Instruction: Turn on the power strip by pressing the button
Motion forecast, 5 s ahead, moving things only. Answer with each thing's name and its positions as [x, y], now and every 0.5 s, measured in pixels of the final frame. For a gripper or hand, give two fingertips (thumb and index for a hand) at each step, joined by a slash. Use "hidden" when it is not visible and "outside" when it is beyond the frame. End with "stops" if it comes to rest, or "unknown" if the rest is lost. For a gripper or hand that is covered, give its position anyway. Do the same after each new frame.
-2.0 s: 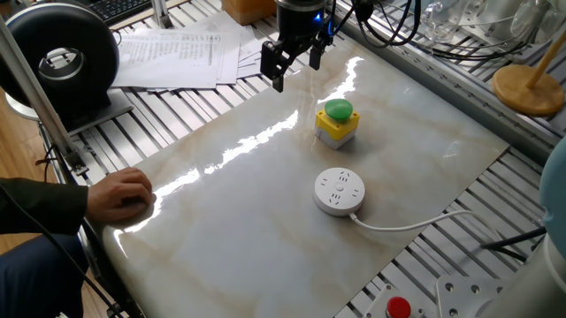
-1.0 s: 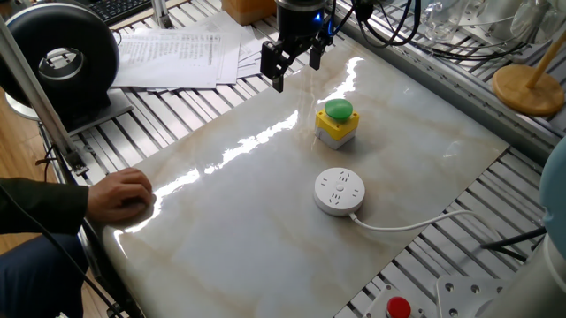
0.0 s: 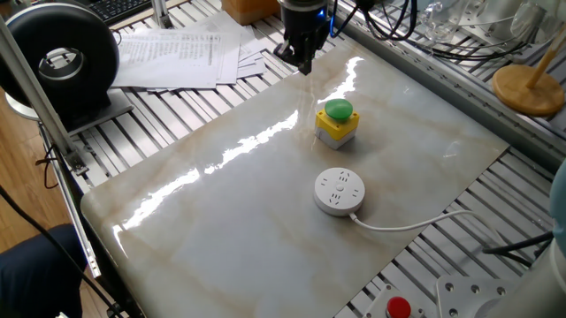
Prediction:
round white power strip: [340, 192] [340, 192] [340, 192] [340, 192] [340, 192] [340, 192] [340, 192] [340, 192] [327, 178] [302, 151] [304, 152]
human hand on the right: outside outside outside outside outside outside outside [173, 254]/[204, 248] [289, 190]/[333, 187] [268, 168]/[305, 167] [202, 210]/[226, 204]
gripper: [303, 73]/[304, 73] [309, 76]/[310, 76] [313, 83]/[313, 83] [314, 78]/[314, 78] [318, 83]/[318, 83] [324, 82]/[324, 81] [328, 102]/[328, 102] [334, 135]/[334, 135] [338, 147]/[338, 147] [333, 116]/[333, 115] [320, 90]/[320, 90]

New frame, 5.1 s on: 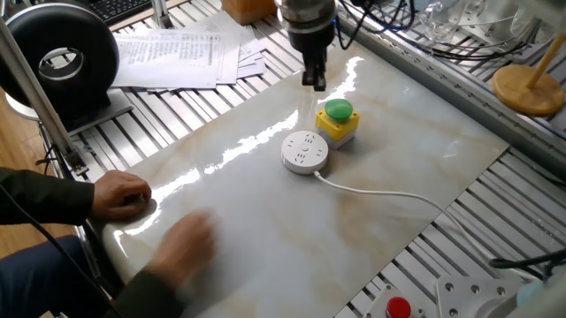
human hand on the left: [145, 205]/[149, 197] [145, 204]/[149, 197] [145, 204]/[149, 197] [145, 204]/[149, 197] [144, 205]/[148, 198] [156, 227]/[160, 220] [187, 253]/[193, 248] [206, 242]/[213, 241] stops
human hand on the right: [188, 218]/[210, 212] [173, 241]/[187, 240] [170, 246]/[183, 246] [188, 233]/[217, 231] [269, 182]/[299, 172] [288, 177]/[315, 169] [293, 181]/[313, 175] stops
gripper: [319, 90]/[319, 90] [314, 106]/[314, 105] [308, 121]/[308, 121] [311, 123]/[311, 123] [318, 124]/[318, 124] [308, 129]/[308, 128] [299, 139]/[299, 139] [294, 151]/[294, 151] [297, 151]/[297, 151] [299, 150]/[299, 150] [302, 150]/[302, 150]

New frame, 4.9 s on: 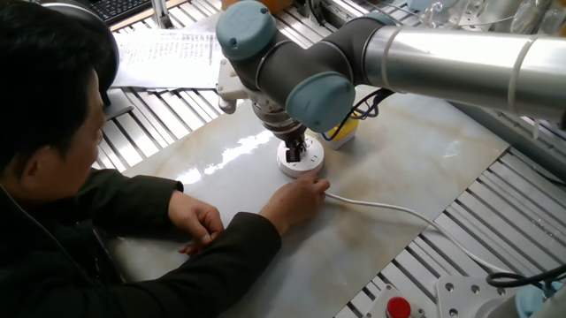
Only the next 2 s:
gripper: [301, 150]/[301, 149] [303, 153]/[303, 152] [299, 150]/[299, 150] [303, 125]/[303, 125] [300, 119]/[300, 119]

